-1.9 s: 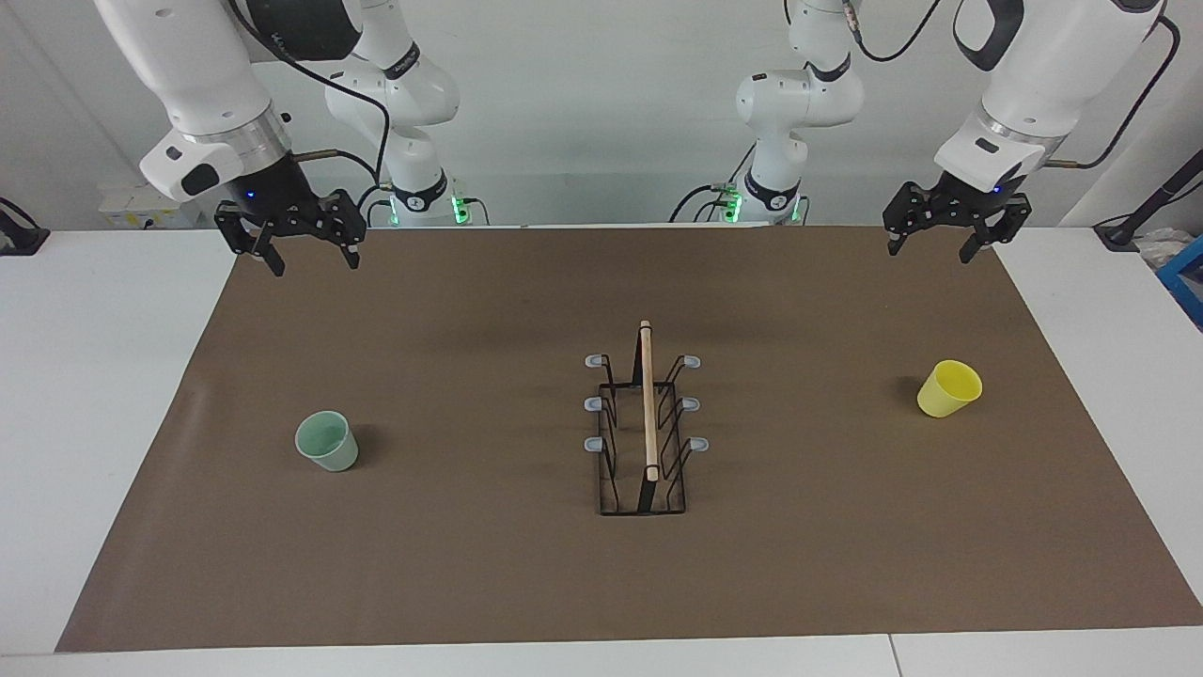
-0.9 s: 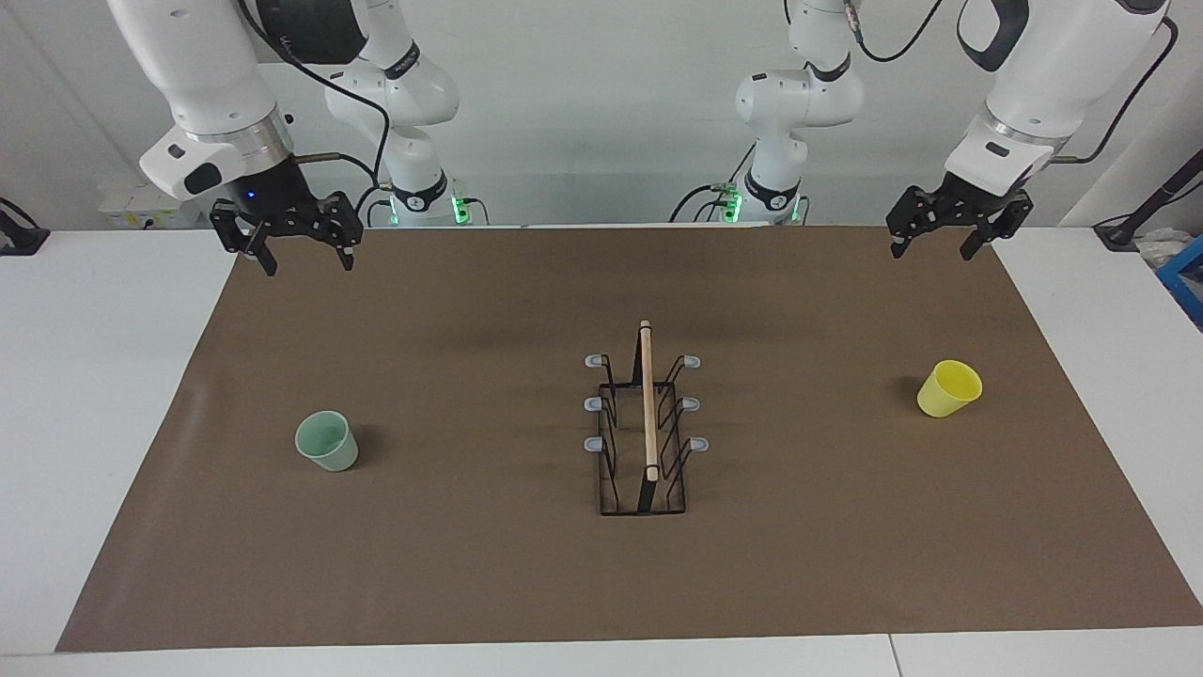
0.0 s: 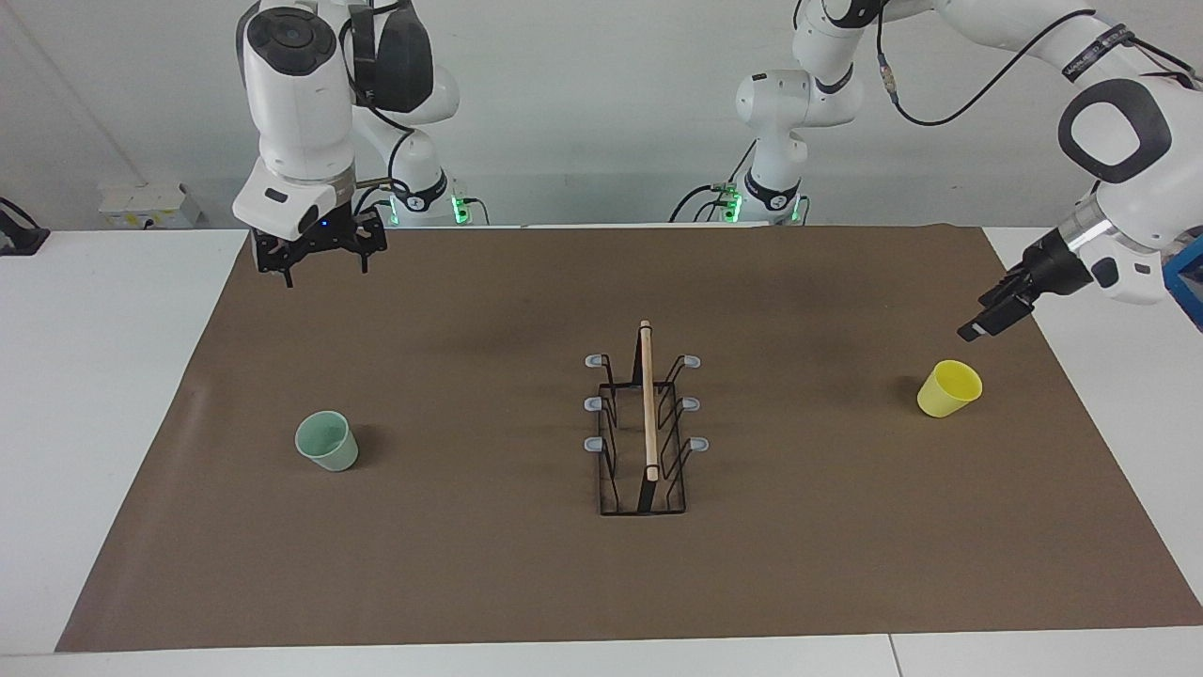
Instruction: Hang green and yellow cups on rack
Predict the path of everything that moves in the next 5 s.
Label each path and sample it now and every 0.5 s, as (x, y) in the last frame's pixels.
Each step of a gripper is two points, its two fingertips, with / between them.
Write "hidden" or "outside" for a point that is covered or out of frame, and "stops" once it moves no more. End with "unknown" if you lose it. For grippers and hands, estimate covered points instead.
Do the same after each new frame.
yellow cup: (949, 387) (949, 387) (949, 387) (949, 387) (949, 387) (949, 387) (946, 388) (944, 392) (960, 396) (961, 384) (913, 342)
robot's left gripper: (966, 334)/(986, 304) (1005, 396)/(992, 350) (1033, 430)/(1005, 385) (1011, 426)/(982, 382) (980, 405)/(948, 364) (986, 408)/(950, 369) (957, 418)/(921, 379) (950, 425)/(916, 389) (947, 441)/(920, 415) (976, 425)/(946, 398) (914, 376)/(904, 353)
robot's right gripper: (290, 282)/(359, 269) (254, 290)/(297, 252) (251, 322)/(274, 278) (307, 374)/(321, 328) (333, 401)/(343, 355) (356, 421)/(366, 378) (368, 443)/(369, 399) (364, 454)/(362, 411) (351, 462)/(345, 420) (328, 470)/(316, 428) (319, 472)/(307, 431)

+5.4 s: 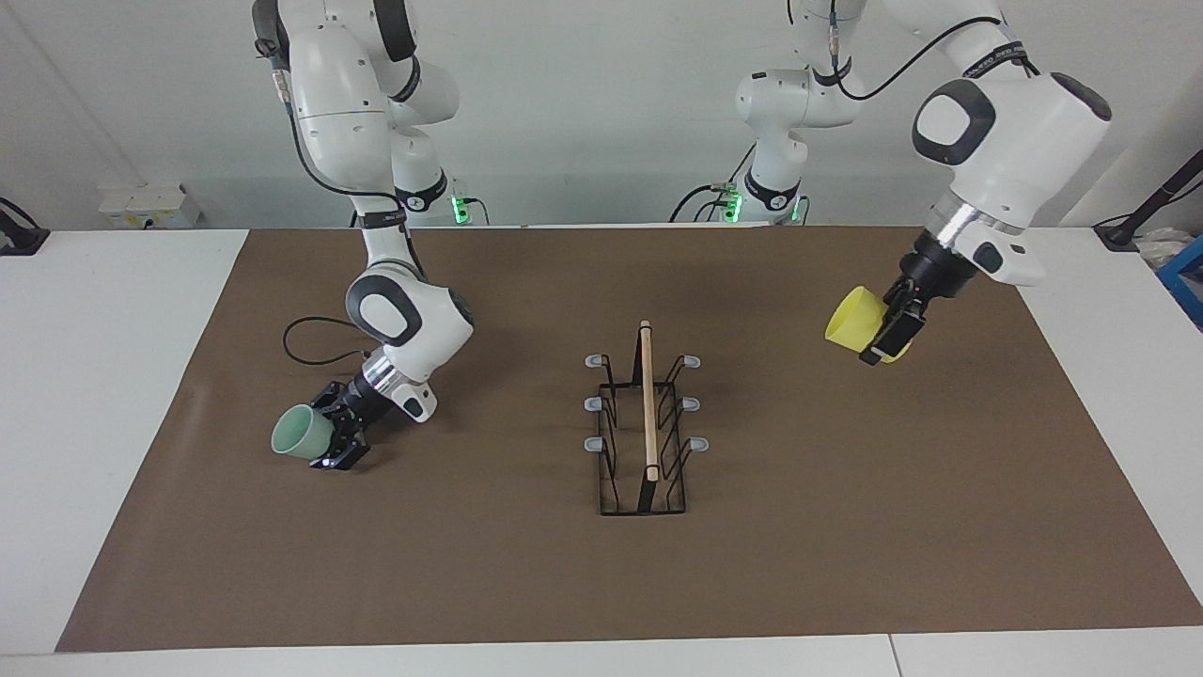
green cup: (303, 433) (307, 424) (325, 400) (365, 374) (404, 341) (442, 325) (504, 318) (576, 311) (585, 337) (595, 338) (600, 345)
yellow cup: (867, 325) (796, 337) (740, 345) (715, 347) (713, 352) (717, 361) (719, 366) (717, 369) (680, 378) stops
robot's left gripper: (868, 363)/(871, 343) (797, 375)/(812, 358) (728, 373)/(758, 362) (702, 372)/(734, 367) (701, 377)/(734, 373) (705, 389)/(738, 385) (723, 397)/(755, 391) (705, 393)/(735, 387) (681, 382)/(722, 371) (697, 385)/(737, 373) (751, 406)/(789, 391)
robot's right gripper: (314, 470)/(305, 442) (316, 468)/(310, 440) (332, 434)/(339, 405) (379, 413)/(397, 385) (406, 367)/(431, 337) (450, 364)/(477, 331) (495, 342)/(522, 307) (585, 332)/(610, 300) (592, 360)/(616, 331) (601, 360)/(625, 331) (605, 367)/(628, 339)

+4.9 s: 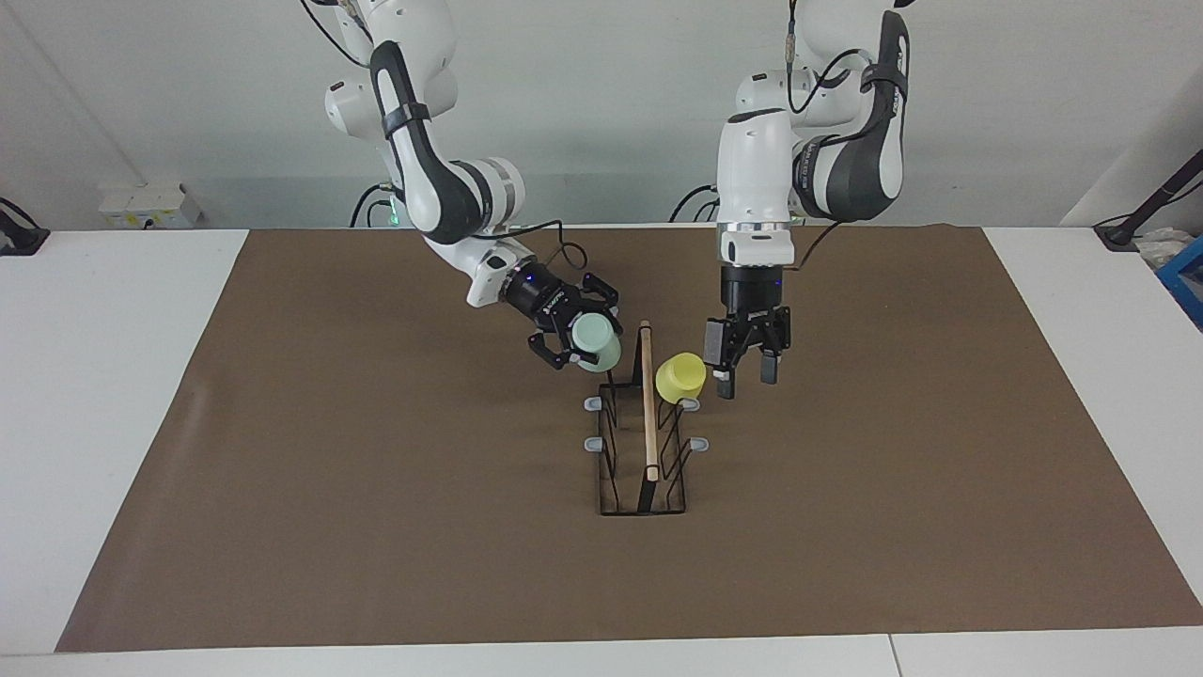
green cup: (596, 340) (609, 357) (607, 366) stops
robot's left gripper: (731, 397)/(769, 383) (796, 427)/(834, 408) (858, 409)/(907, 392) (921, 335)/(982, 331) (935, 292)/(999, 298) (923, 274)/(988, 282) (922, 266)/(986, 272) (911, 261)/(972, 262) stops
robot's right gripper: (603, 364)/(627, 335) (617, 377)/(637, 349) (617, 385)/(637, 357) (599, 394)/(632, 353) (589, 400)/(622, 361) (579, 404)/(614, 367) (565, 404)/(601, 370) (541, 399)/(579, 367) (494, 414)/(526, 385) (440, 434)/(456, 407) (374, 425)/(379, 389)

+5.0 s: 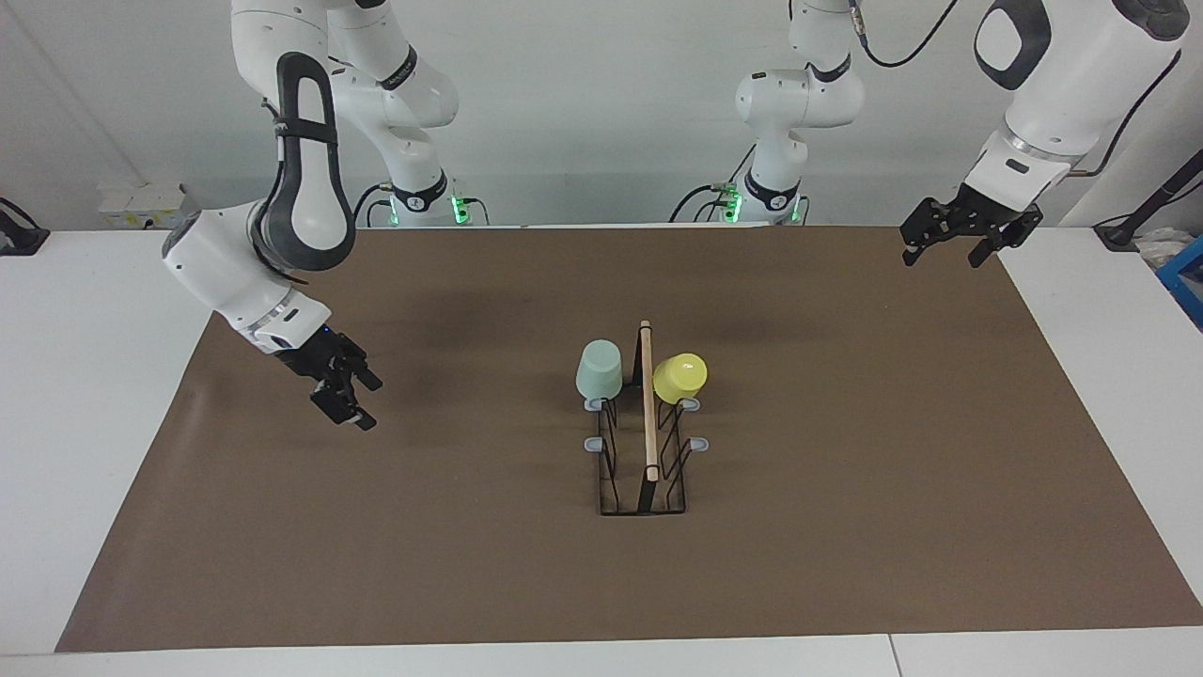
robot's right gripper: (373, 425)/(379, 389) (339, 377)/(357, 329) (325, 351)/(363, 305) (322, 331)/(375, 293) (296, 341)/(354, 306) (292, 331)/(352, 298) (307, 327)/(368, 298) (303, 326)/(366, 299) (301, 326)/(364, 300) (300, 324)/(363, 300) (309, 316)/(373, 295)

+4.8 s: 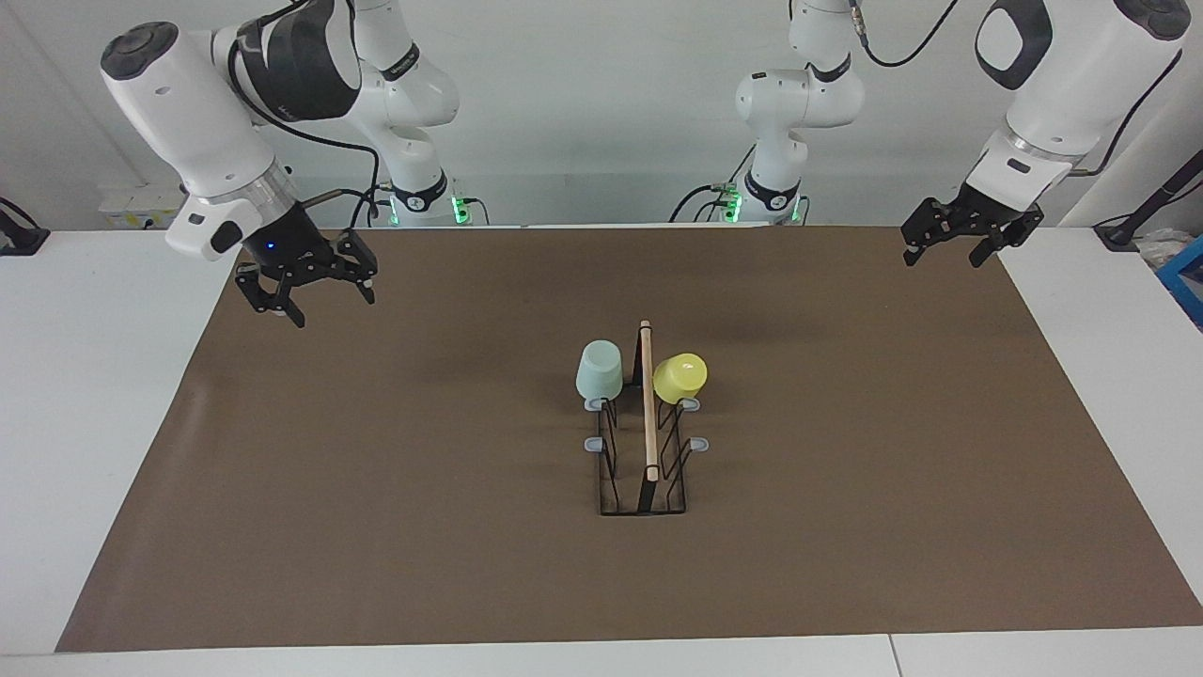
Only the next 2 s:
robot's right gripper: (305, 321)/(369, 300) (298, 312)/(363, 292) (294, 293)/(359, 276) (257, 275)/(328, 265) (246, 274)/(318, 268)

